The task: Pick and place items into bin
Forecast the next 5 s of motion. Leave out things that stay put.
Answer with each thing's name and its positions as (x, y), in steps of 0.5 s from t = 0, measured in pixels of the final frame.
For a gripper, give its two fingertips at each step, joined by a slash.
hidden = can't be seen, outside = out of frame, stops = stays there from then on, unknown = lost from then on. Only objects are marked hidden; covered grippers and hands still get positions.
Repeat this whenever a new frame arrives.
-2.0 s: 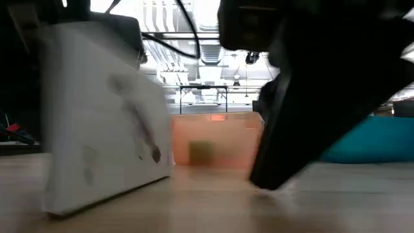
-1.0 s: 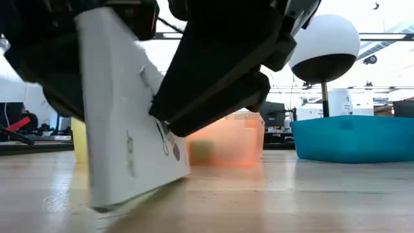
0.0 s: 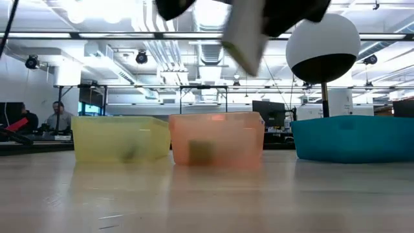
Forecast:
white flat box: (247, 25) (293, 61) (303, 134) (309, 136) (309, 136) (309, 136) (307, 136) (298, 135) (297, 114) (294, 66) (346, 68)
robot's left gripper: outside (291, 2)/outside (286, 46)/(287, 45) (237, 45)/(238, 45) (147, 59)/(146, 60) (112, 92)/(112, 93) (113, 92)/(113, 93) (113, 92)/(113, 93) (115, 92)/(115, 93) (116, 92)/(116, 93) (116, 100)/(115, 101)
robot's right gripper: (250, 28)/(253, 42) (314, 29)/(319, 32) (363, 49)/(368, 49) (383, 116)/(374, 110) (321, 116)/(335, 104) (290, 127)/(306, 112) (284, 138)/(300, 123) (280, 148)/(295, 134) (289, 130)/(293, 127) (281, 57)/(283, 57) (337, 66)/(337, 65)

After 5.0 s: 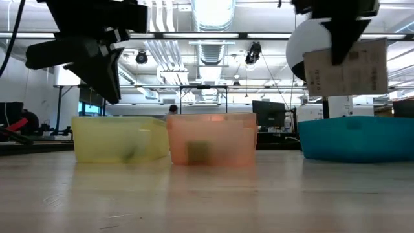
white flat box: (346, 68) (358, 96) hidden hidden hidden hidden hidden hidden hidden hidden hidden
teal plastic bin: (362, 139) (362, 139) (362, 139) (362, 139) (362, 139) (366, 139) (383, 139) (391, 139) (397, 139) (396, 139) (389, 139)
robot's left gripper: (116, 100)/(115, 101) (135, 103)/(135, 103) (149, 97)/(151, 97) (155, 89)/(164, 84) (158, 93)/(166, 89) (159, 88)/(166, 83) (160, 88)/(167, 83) (163, 88)/(169, 85) stops
robot's right gripper: (337, 66)/(337, 65) (349, 93)/(347, 92) (364, 116)/(362, 115) (367, 121)/(352, 116) (384, 95)/(375, 97) (351, 116)/(356, 117) outside outside outside outside outside

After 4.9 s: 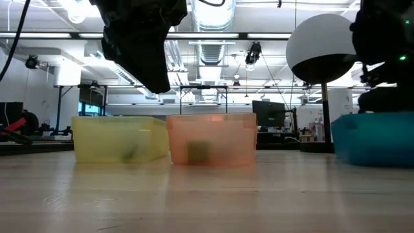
teal plastic bin: (393, 139) (370, 139) stops
black coiled cable: hidden hidden hidden hidden hidden hidden (340, 127) (223, 90) (130, 95) (118, 137) (116, 151)
robot's left gripper: (161, 90)/(167, 87) (160, 90)/(165, 87) (159, 90)/(164, 87) (152, 90)/(156, 86) (137, 85)/(141, 79) (122, 82)/(126, 73) (100, 74)/(105, 68) (91, 23)/(96, 14) outside outside outside
robot's right gripper: outside (371, 112)/(371, 112) (413, 70)/(403, 72) outside outside outside (385, 178)/(383, 177) (157, 29)/(158, 29) (134, 76)/(134, 76) (135, 124)/(139, 126) (141, 88)/(157, 91)

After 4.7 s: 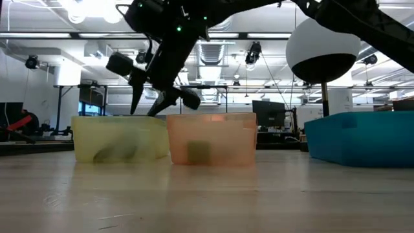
robot's left gripper: outside outside outside outside outside outside outside outside (117, 12)/(112, 1) (109, 41)/(103, 31) (108, 40)/(102, 29)
robot's right gripper: (133, 116)/(144, 120) (143, 45)/(158, 52) (212, 7)/(220, 17) (301, 13)/(307, 22) outside outside outside (330, 4)/(323, 18) (345, 24)/(336, 37) stops

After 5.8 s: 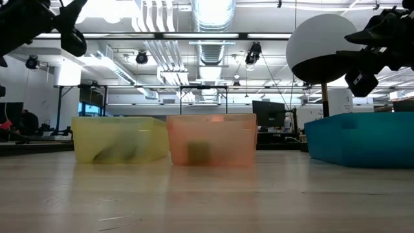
robot's left gripper: outside outside (97, 9)/outside (102, 17)/(94, 5) (104, 20)/(96, 8) stops
robot's right gripper: (343, 42)/(335, 54) (340, 44)/(333, 55) (339, 45)/(332, 56) (324, 56)/(320, 65) (323, 59)/(320, 68) stops

